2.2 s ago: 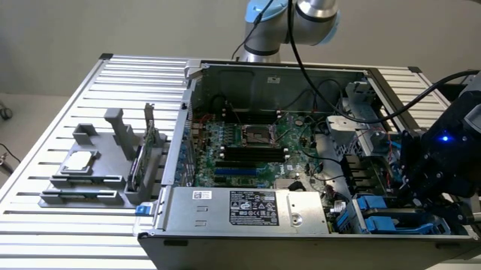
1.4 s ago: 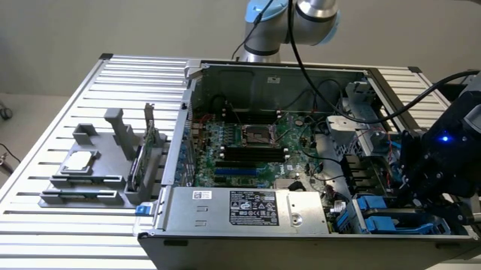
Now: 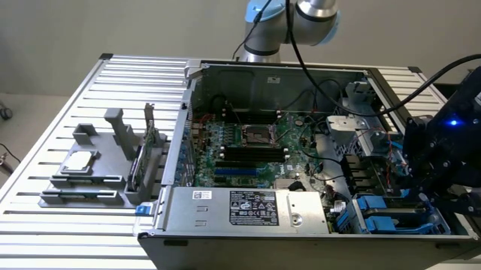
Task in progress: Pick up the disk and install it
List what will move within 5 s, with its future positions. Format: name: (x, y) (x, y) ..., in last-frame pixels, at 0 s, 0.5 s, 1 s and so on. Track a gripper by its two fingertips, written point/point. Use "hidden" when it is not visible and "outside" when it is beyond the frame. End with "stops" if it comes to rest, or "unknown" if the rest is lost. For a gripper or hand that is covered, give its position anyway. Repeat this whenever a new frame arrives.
gripper: (414, 202)/(408, 191) (401, 202)/(395, 191) (397, 202)/(391, 191) (397, 202)/(391, 191) (397, 202)/(391, 191) (395, 202)/(389, 191) (397, 200)/(391, 189) (399, 193)/(393, 182) (398, 187)/(392, 176) stops

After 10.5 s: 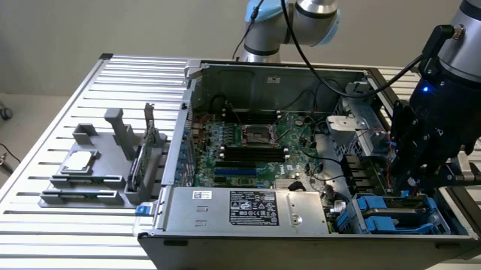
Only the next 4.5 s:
gripper: (406, 192)/(397, 176) (404, 192)/(397, 177) (404, 193)/(396, 178) (403, 190)/(398, 181) (401, 188)/(399, 183) (401, 188)/(399, 184) (402, 189)/(400, 185) (401, 191)/(399, 187) stops

